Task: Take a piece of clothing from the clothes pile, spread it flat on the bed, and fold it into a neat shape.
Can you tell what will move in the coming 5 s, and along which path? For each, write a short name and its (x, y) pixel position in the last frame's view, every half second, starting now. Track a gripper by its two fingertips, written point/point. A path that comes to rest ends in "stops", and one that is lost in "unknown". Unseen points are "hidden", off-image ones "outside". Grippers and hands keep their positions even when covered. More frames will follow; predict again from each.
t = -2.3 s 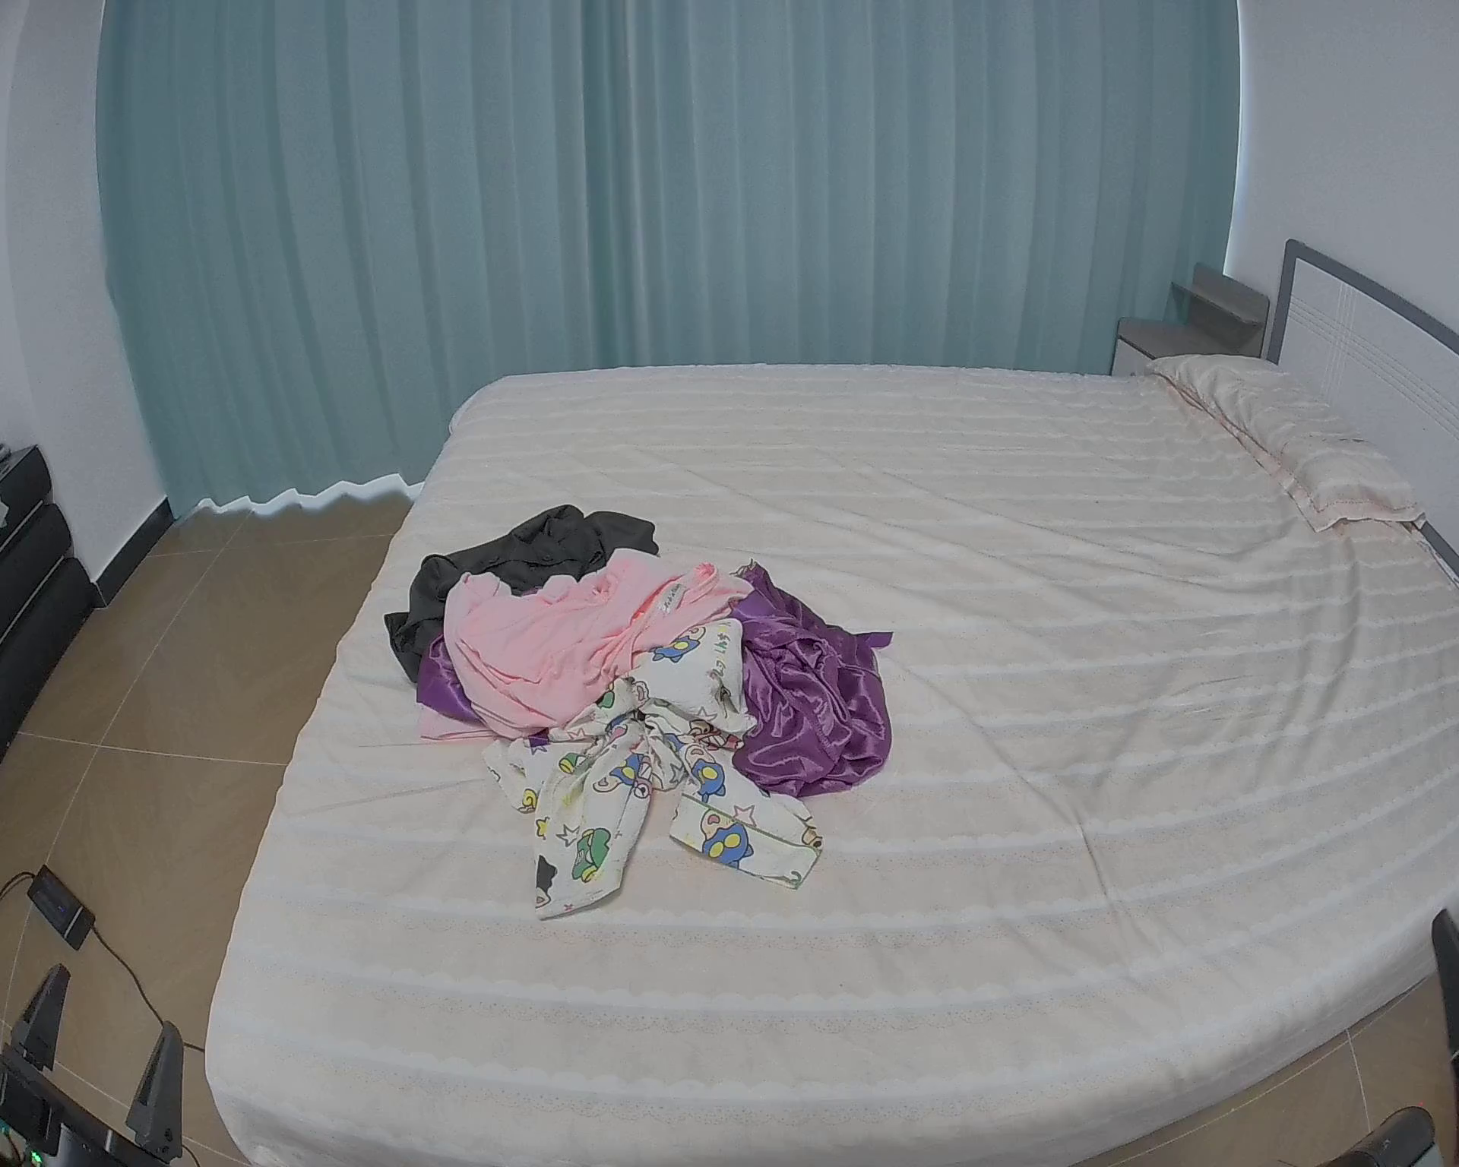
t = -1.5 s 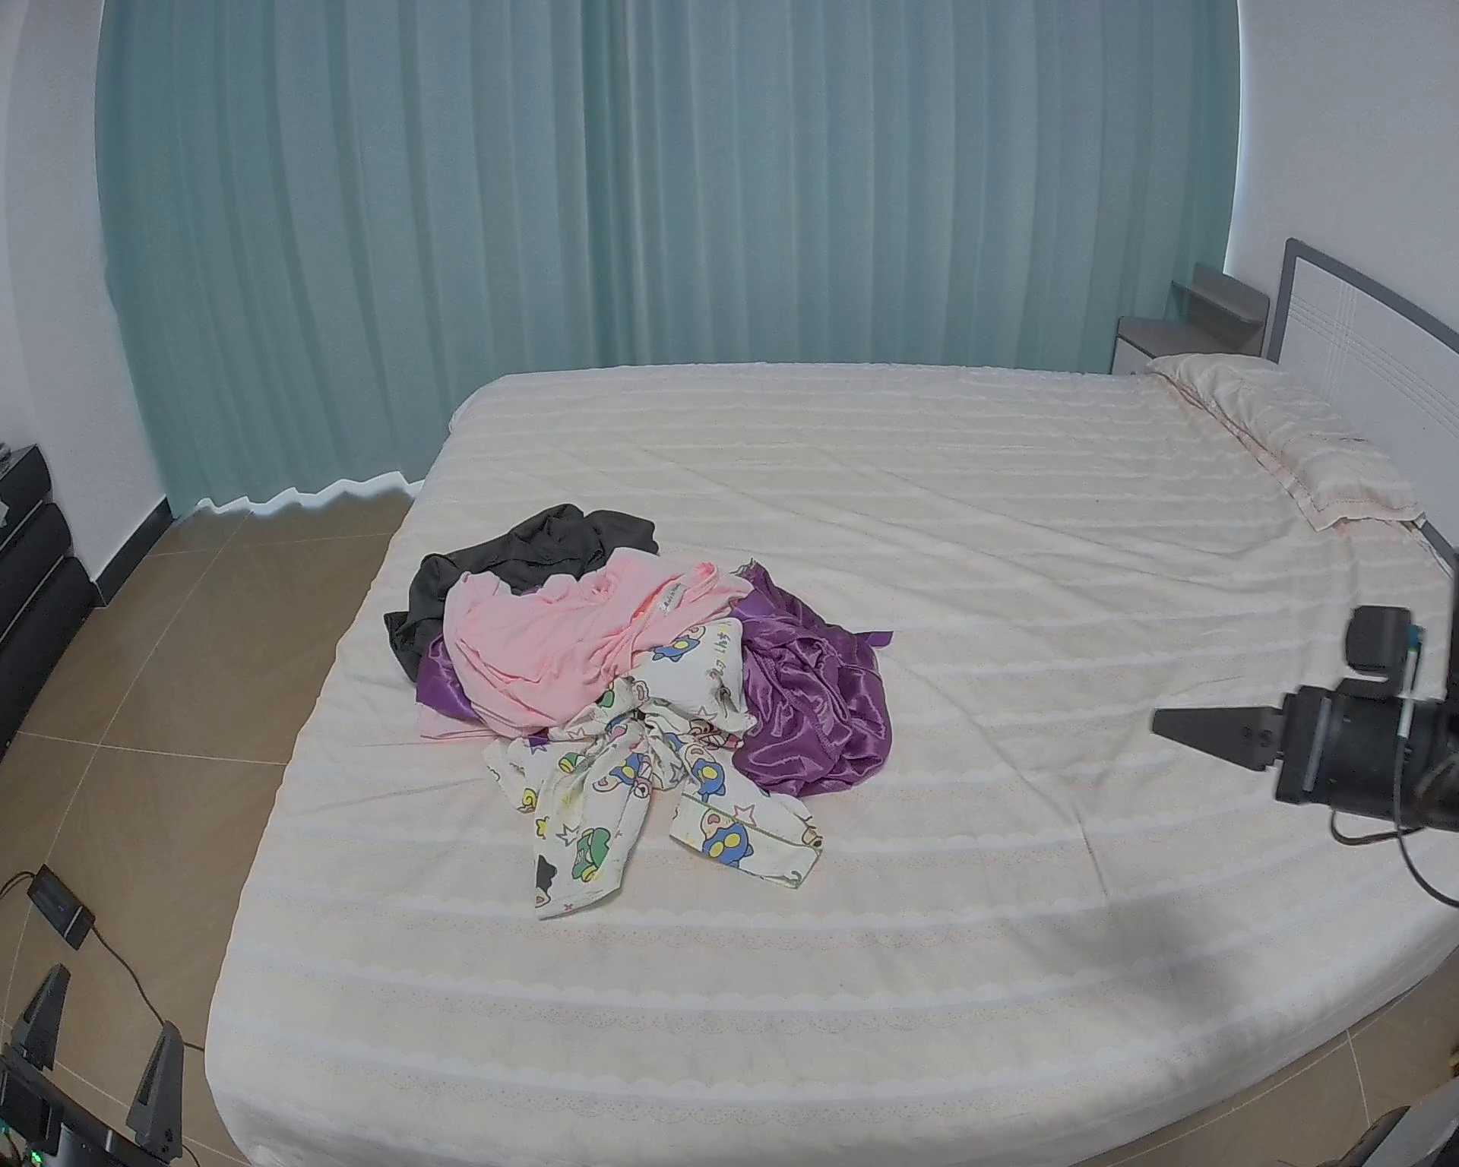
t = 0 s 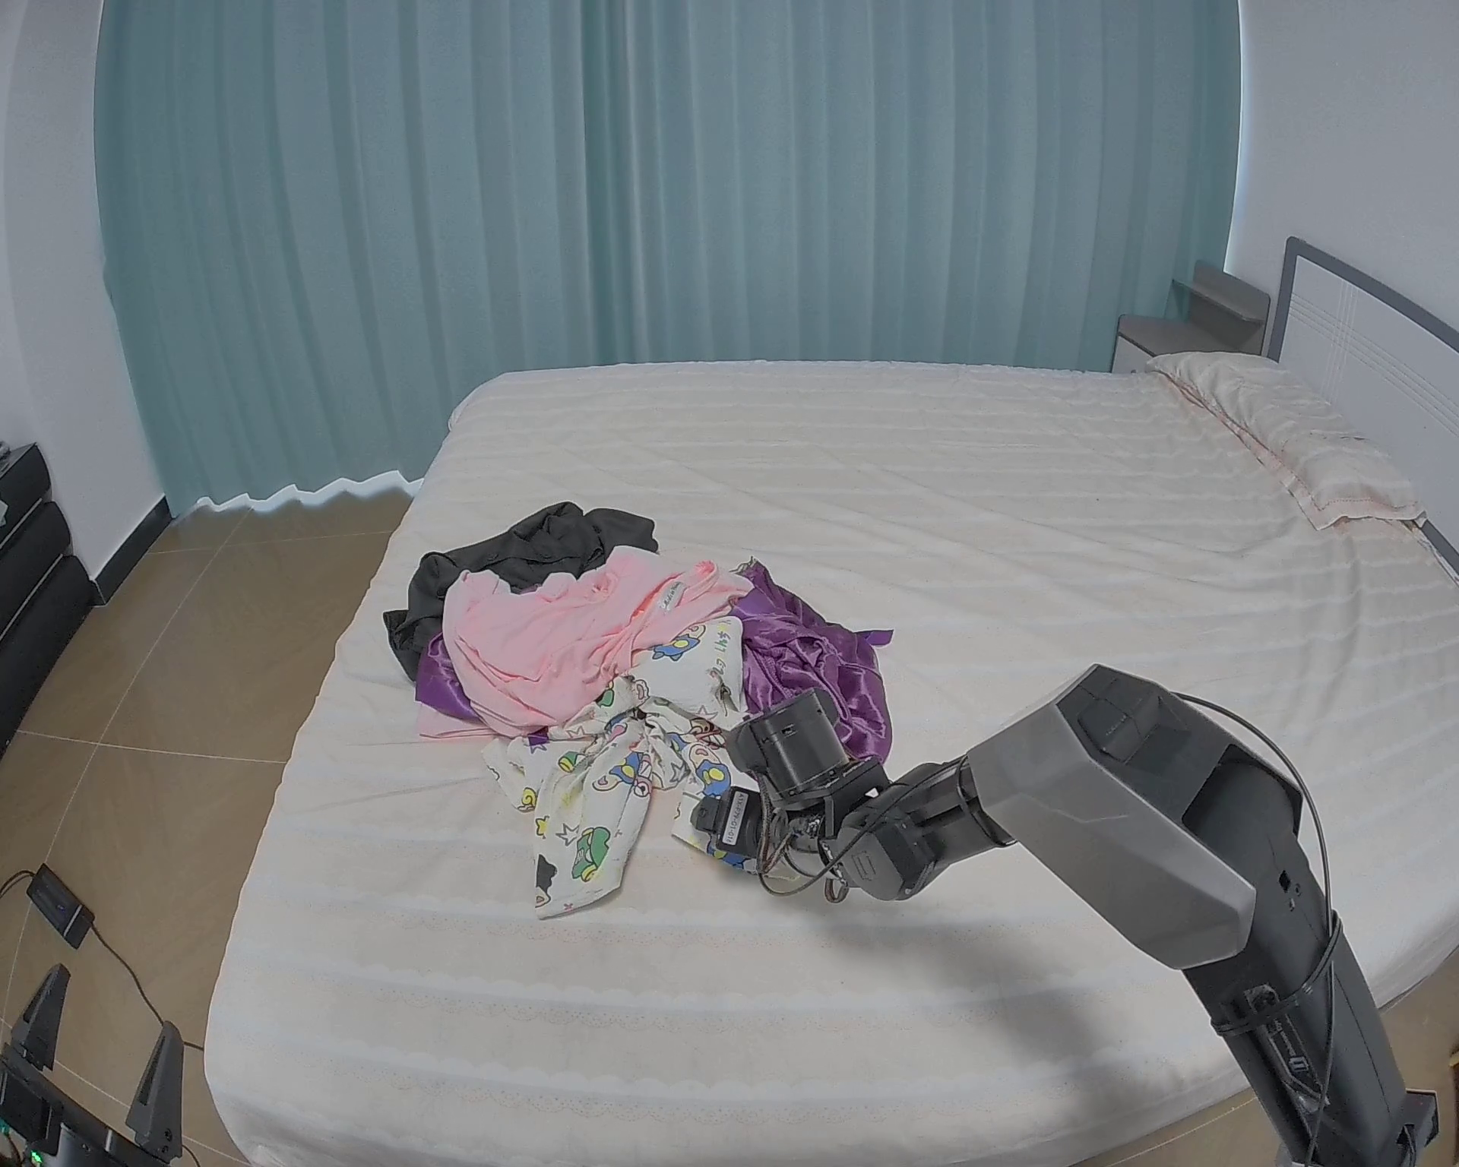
white cartoon-print pajama shirt: (652, 770) (655, 771) (658, 772) (671, 775) (701, 792) (770, 843) (815, 860) (812, 829) (798, 789) (784, 782) (791, 774)
robot's left gripper: (69, 972)/(173, 1027) (69, 972)/(173, 1027) (69, 971)/(173, 1027) (69, 971)/(173, 1027) (69, 971)/(173, 1027) (69, 966)/(182, 1035) (69, 878)/(175, 983) (319, 912)/(420, 1038) (537, 915)/(635, 1025) (563, 910)/(681, 970) (586, 935)/(700, 987)
robot's right gripper: (703, 810)/(800, 836) (751, 835)/(756, 837) (783, 850)/(789, 851) (819, 870)/(825, 872) (900, 869)/(906, 870) (1017, 803)/(1020, 802) (1045, 730)/(1047, 729) (1001, 642)/(1004, 643) (917, 536)/(921, 538) (883, 535)/(888, 537) (901, 516)/(905, 519)

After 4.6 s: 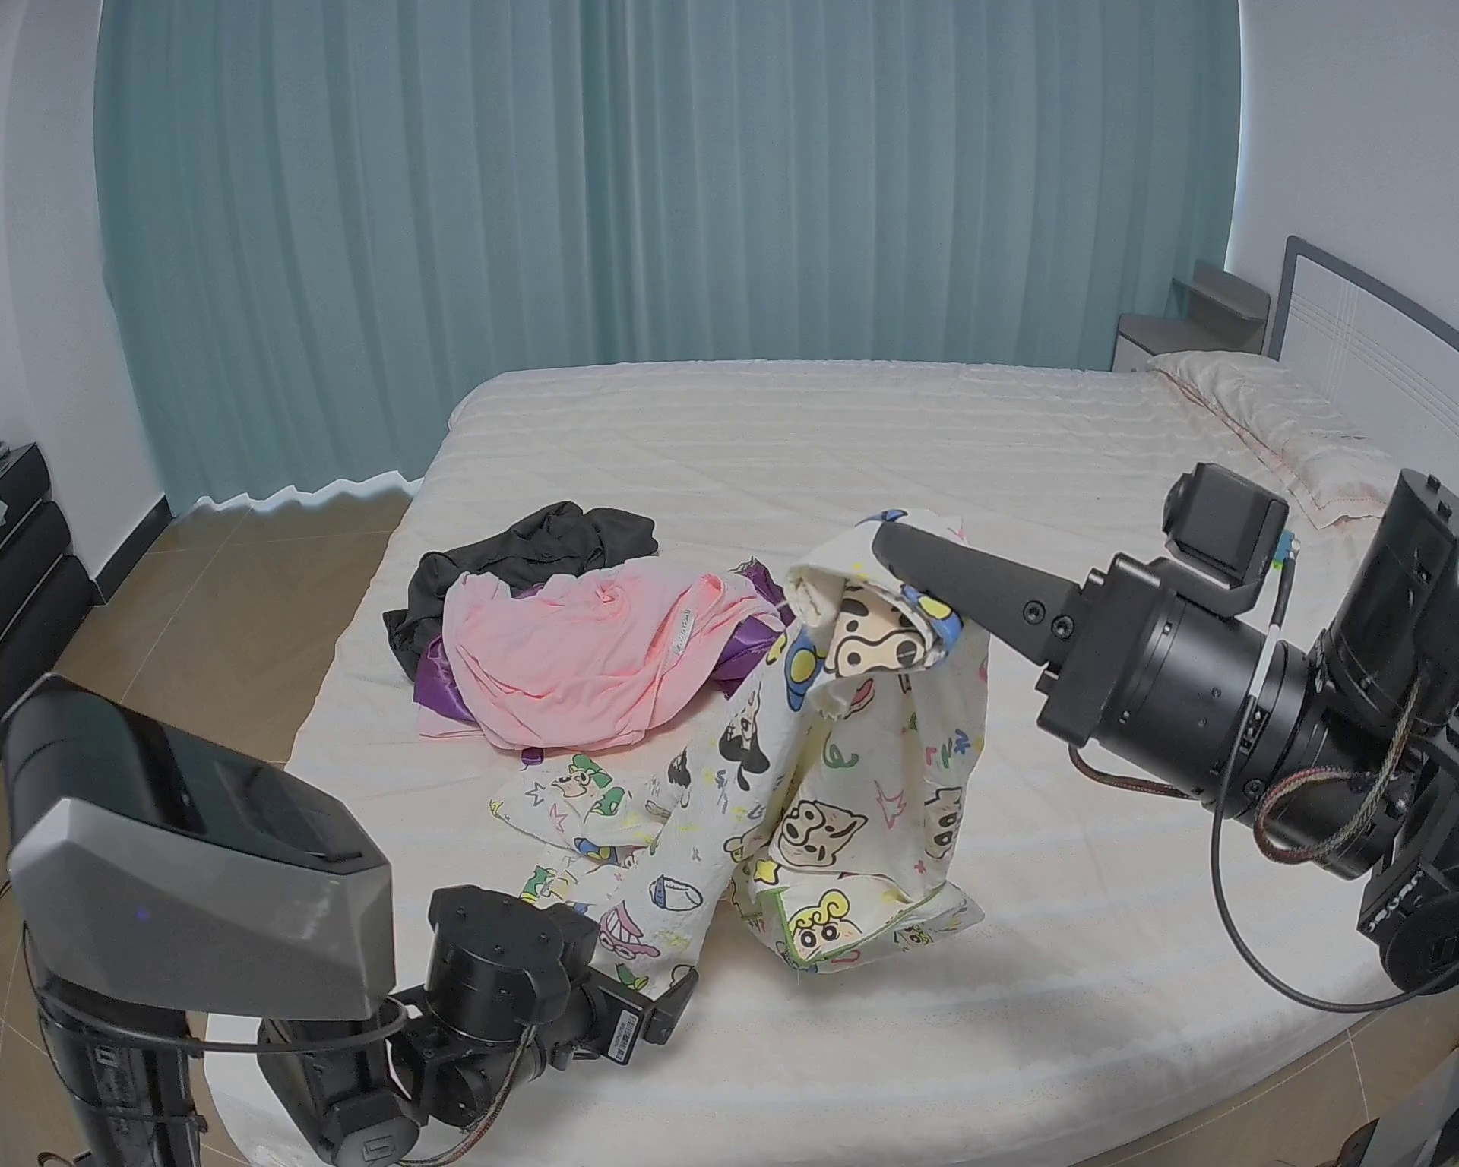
white cartoon-print pajama shirt: (782, 782) (793, 773) (808, 780) (827, 793) (828, 762) (787, 684) (791, 788) (793, 871) (808, 834) stops
robot's left gripper: (569, 916)/(685, 975) (583, 933)/(697, 982) (613, 936)/(652, 945) (575, 897)/(579, 898) (420, 631)/(426, 629) (354, 562)/(359, 560) (399, 720)/(404, 720) (408, 730)/(413, 729) (401, 719)/(406, 718) stops
robot's right gripper: (886, 533)/(891, 535) (906, 515)/(910, 517) (929, 531)/(933, 533) (1003, 573)/(1006, 574) (1113, 457)/(1117, 461) (1139, 558)/(1141, 561) (1134, 720)/(1136, 722) (1153, 727)/(1155, 729) (1170, 697)/(1171, 699) stops

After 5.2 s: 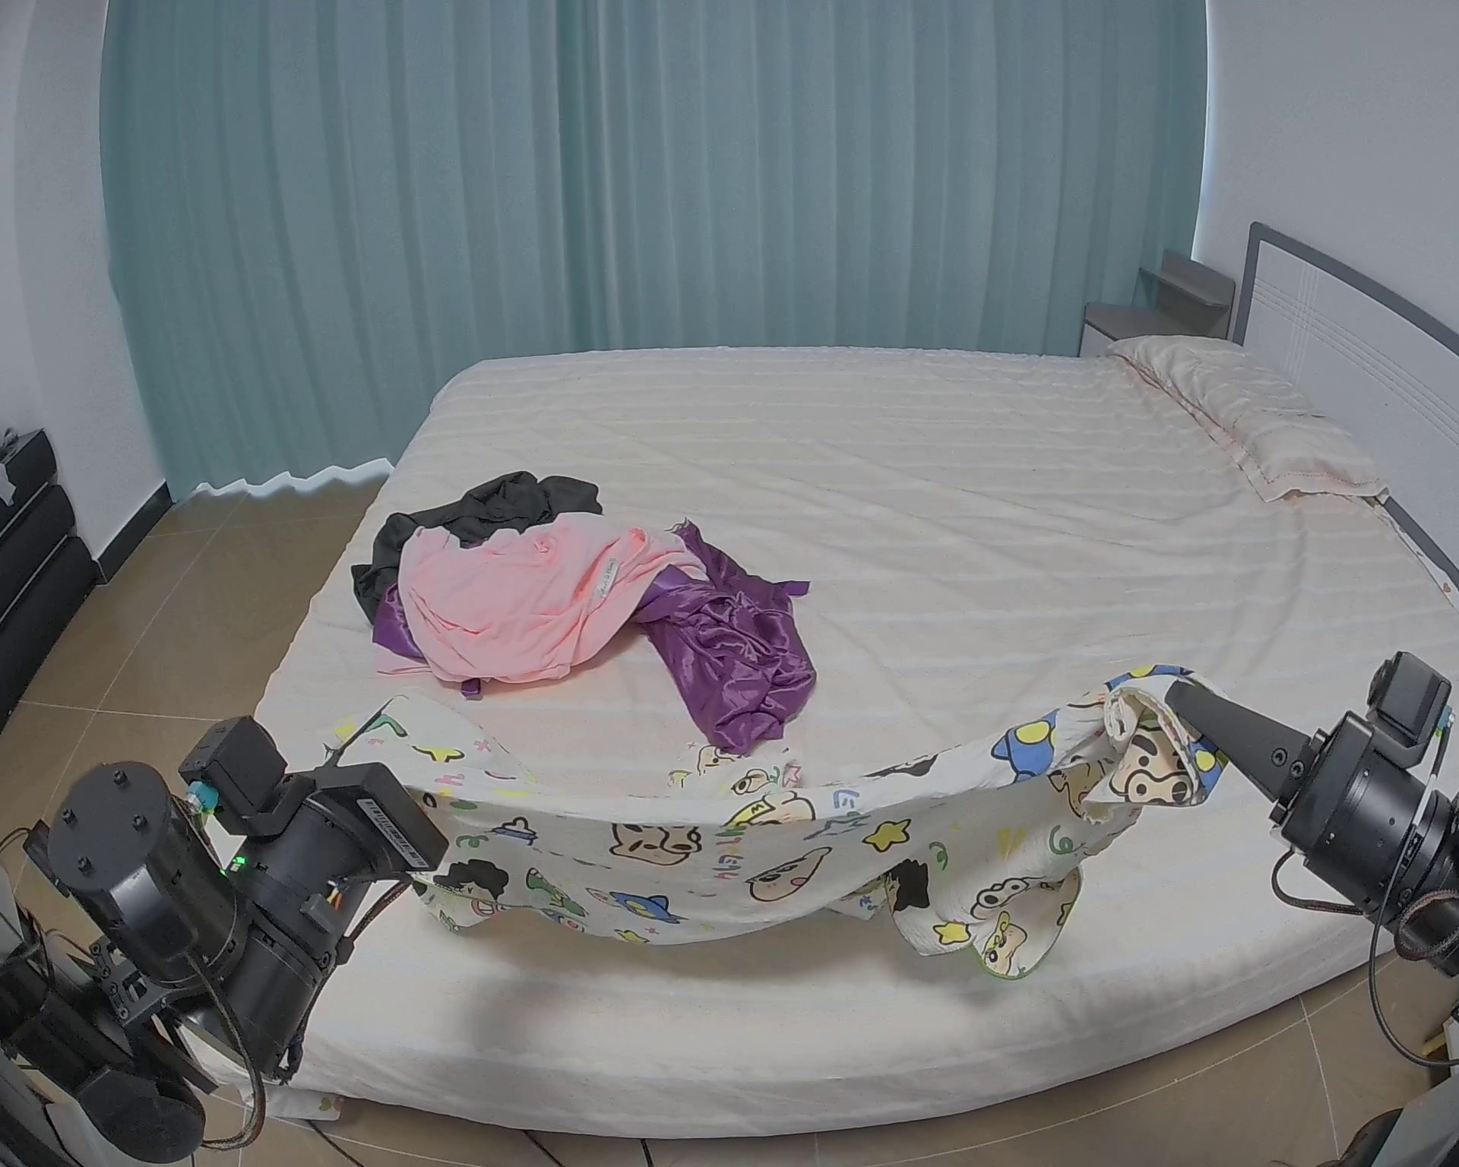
white cartoon-print pajama shirt: (807, 839) (799, 840) (791, 842) (784, 844) (781, 846) (780, 848) (780, 848) (795, 810) (810, 772) (812, 763) (806, 773)
robot's left gripper: (405, 710)/(410, 708) (404, 707)/(409, 706) (402, 703)/(407, 702) (408, 709)/(413, 708) (413, 710)/(418, 709) (412, 707)/(417, 706) (408, 704)/(413, 703) (359, 663)/(364, 662) (258, 590)/(263, 589) (244, 599)/(249, 599) (321, 665)/(326, 664)
robot's right gripper: (1179, 689)/(1180, 691) (1194, 667)/(1195, 669) (1206, 656)/(1207, 659) (1201, 664)/(1203, 667) (1205, 657)/(1206, 660) (1211, 654)/(1212, 656) (1219, 647)/(1220, 650) (1290, 608)/(1290, 610) (1392, 482)/(1390, 484) (1354, 473)/(1353, 476) (1278, 496)/(1280, 499)

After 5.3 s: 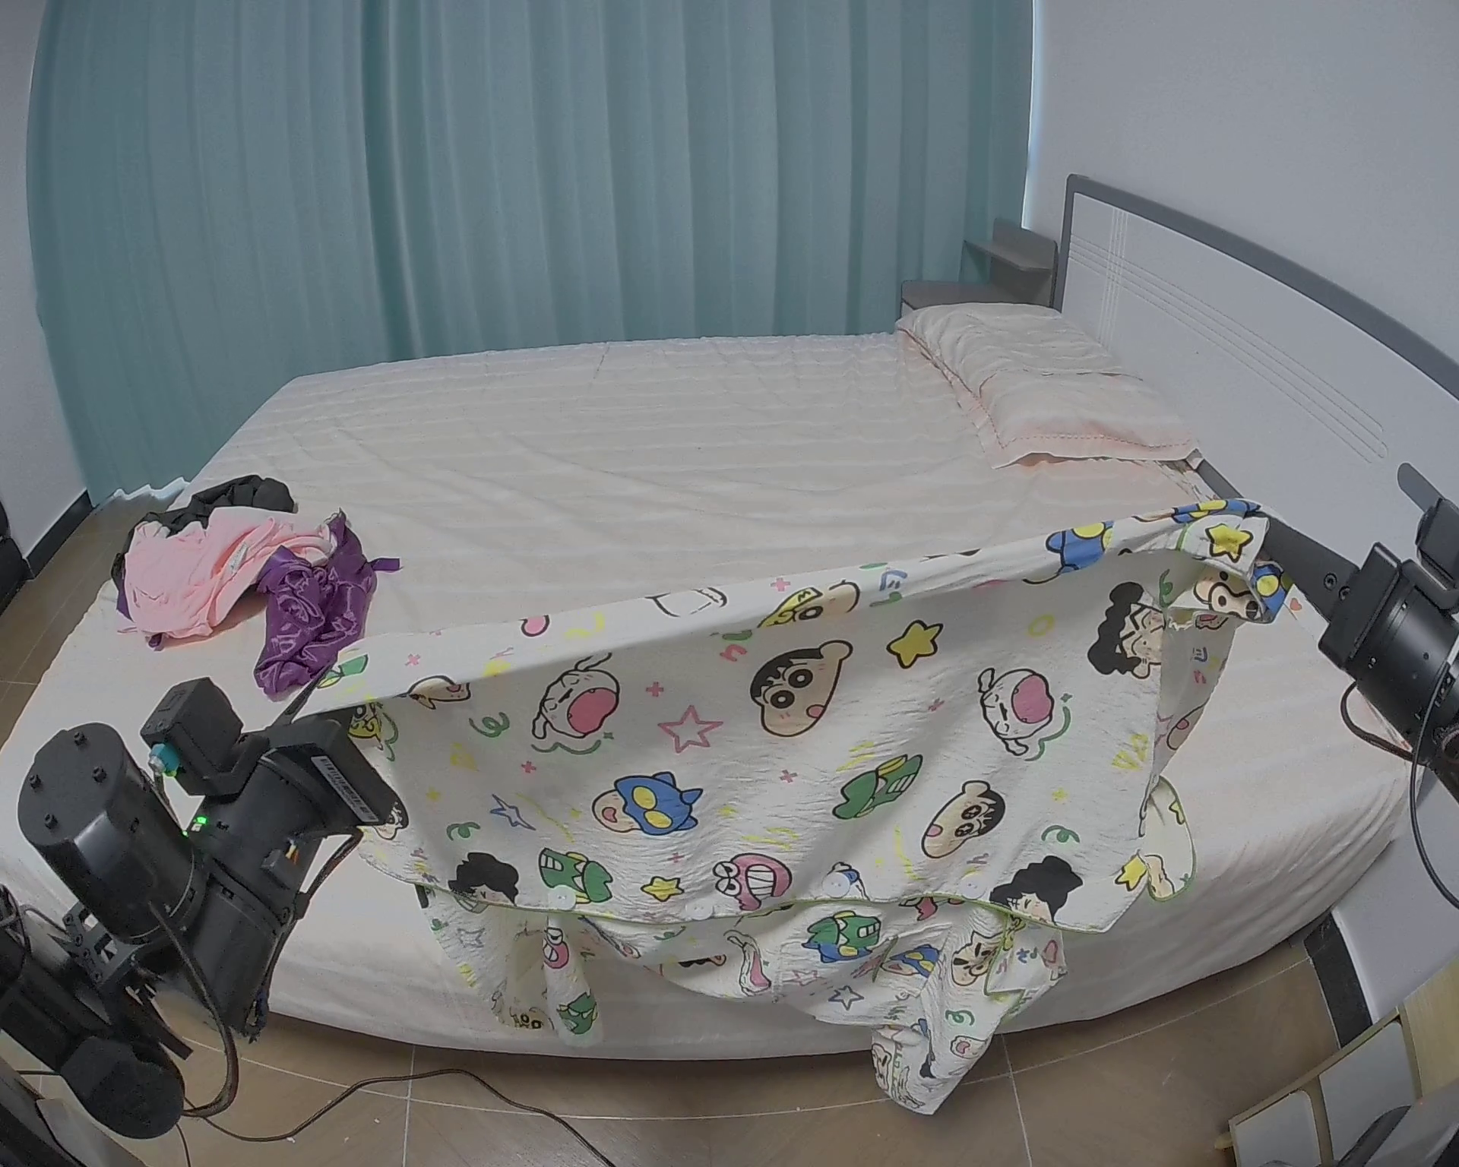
white cartoon-print pajama shirt: (802, 780) (801, 789) (795, 811) (782, 836) (774, 867) stops
robot's left gripper: (346, 663)/(351, 662) (402, 614)/(407, 612) (463, 617)/(467, 616) (493, 649)/(497, 648) (431, 671)/(519, 651) (385, 675)/(467, 645) (365, 760)/(443, 700) (328, 834)/(397, 762) (321, 867)/(384, 790) (325, 879)/(390, 804) (326, 886)/(391, 812)
robot's right gripper: (1255, 511)/(1257, 513) (1217, 475)/(1220, 478) (1132, 500)/(1135, 503) (1070, 546)/(1074, 548) (982, 537)/(1035, 588) (1040, 624)/(1089, 681) (1099, 779)/(1149, 821) (1071, 839)/(1138, 860) (1038, 874)/(1117, 878) (976, 864)/(1063, 860) (941, 840)/(1035, 835)

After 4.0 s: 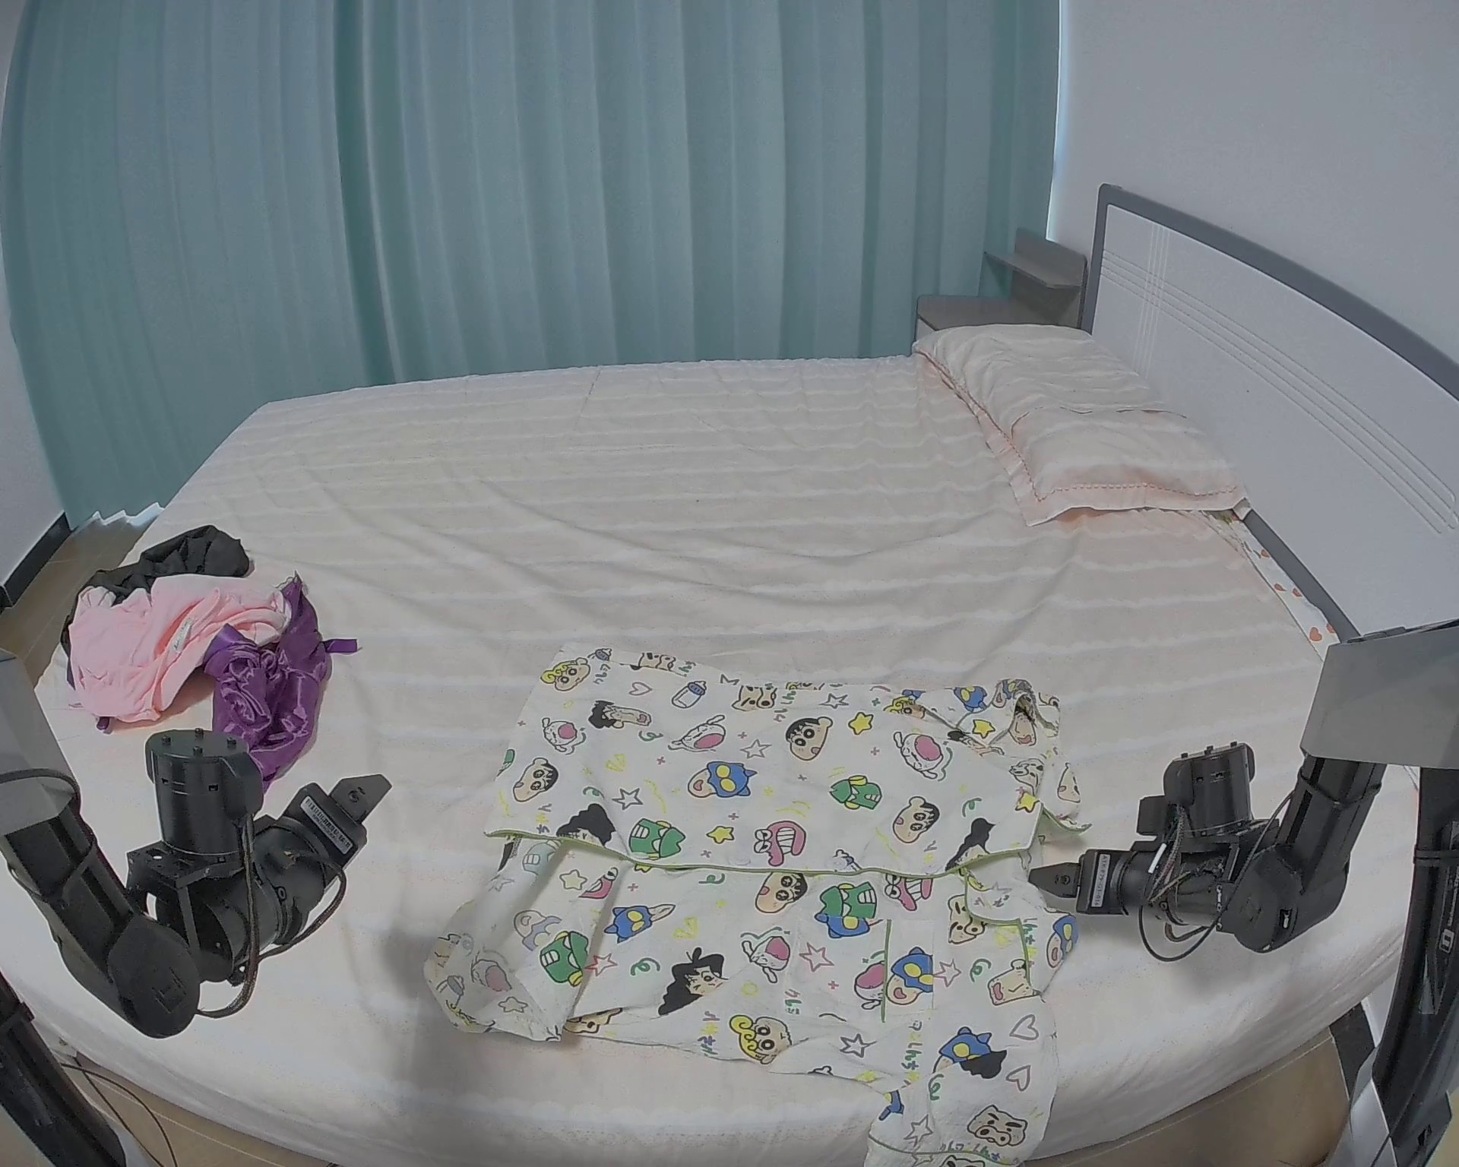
robot's left gripper: (321, 867)/(384, 790) (325, 879)/(390, 804) (326, 886)/(391, 812) (327, 893)/(392, 819) stops
robot's right gripper: (1038, 874)/(1117, 878) (976, 864)/(1063, 860) (941, 840)/(1035, 835) (901, 841)/(1001, 841) (910, 835)/(1013, 840) (925, 834)/(1013, 877) (1012, 798)/(1082, 857) (1002, 800)/(1038, 832) (1021, 749)/(1024, 752) (1035, 651)/(1037, 654) (1030, 648)/(1092, 704)

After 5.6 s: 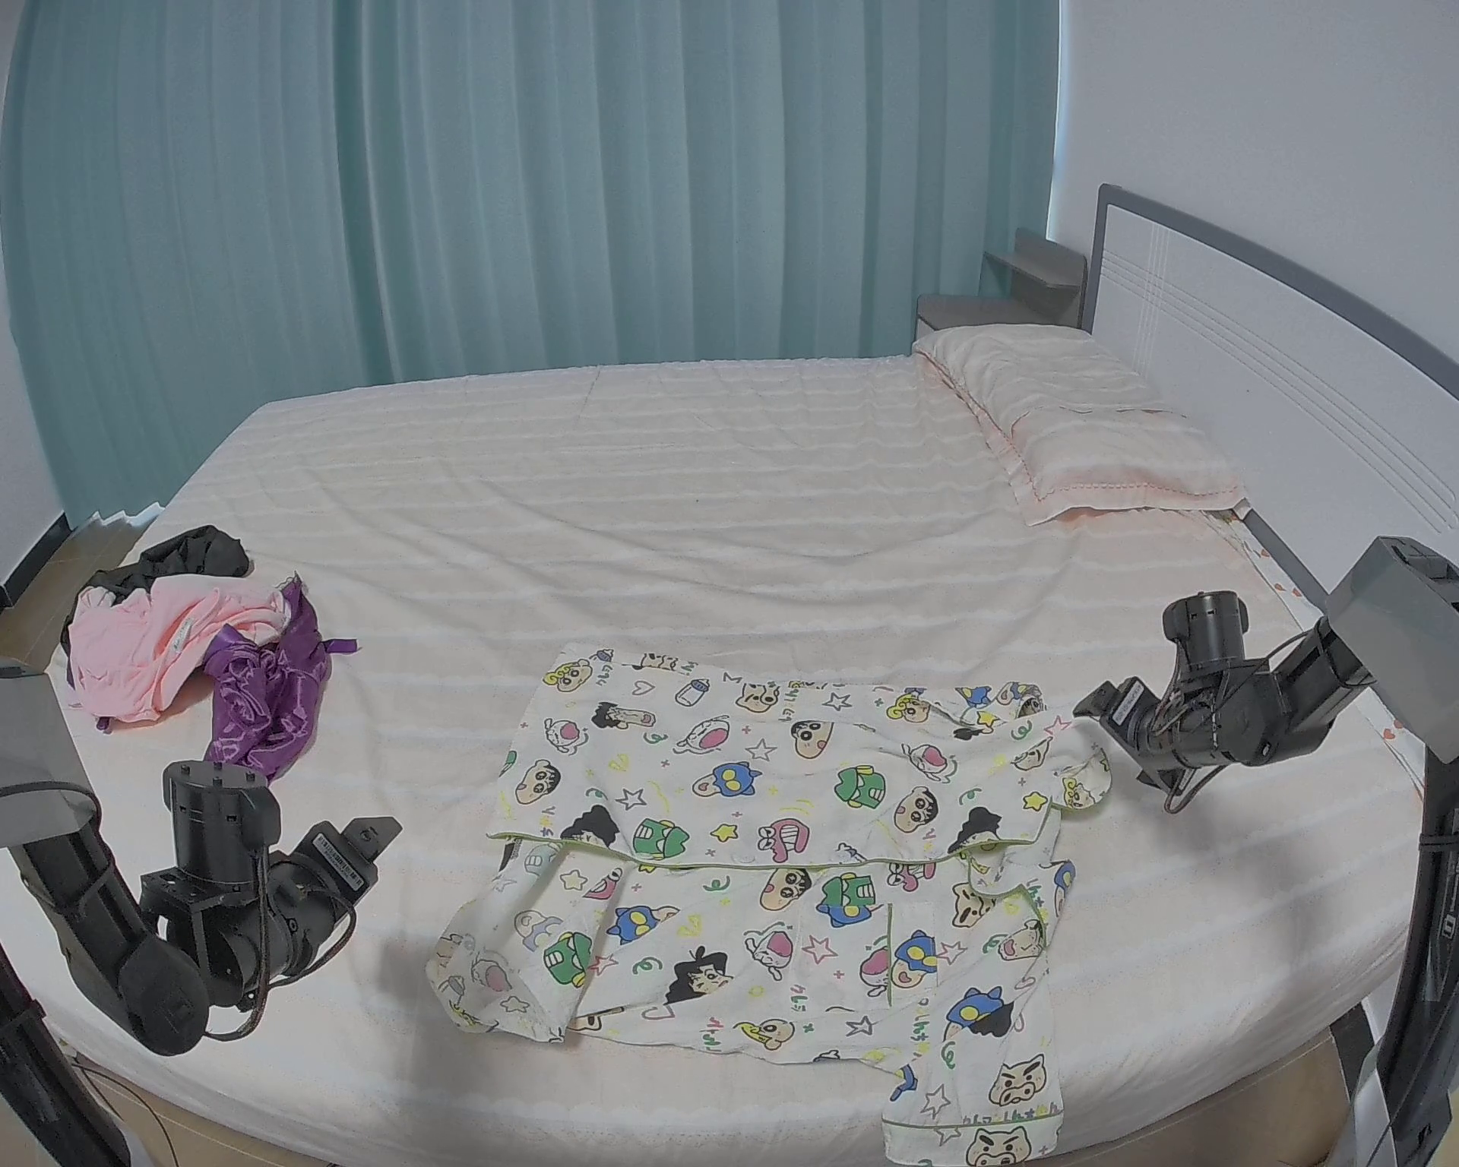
robot's left gripper: (329, 905)/(394, 832) (338, 909)/(405, 838) (441, 930)/(526, 875) (444, 941)/(533, 899) (416, 937)/(501, 898) (455, 936)/(484, 924) (417, 966)/(421, 965) (383, 968)/(405, 960) (327, 932)/(407, 894) (380, 900)/(449, 841) (446, 937)/(510, 873)
robot's right gripper: (1072, 725)/(1133, 785) (997, 782)/(1071, 835) (1024, 780)/(1092, 835) (1024, 806)/(1091, 860) (1023, 807)/(1089, 862) (1022, 811)/(1088, 866) (1020, 816)/(1087, 871) (1020, 822)/(1087, 876) stops

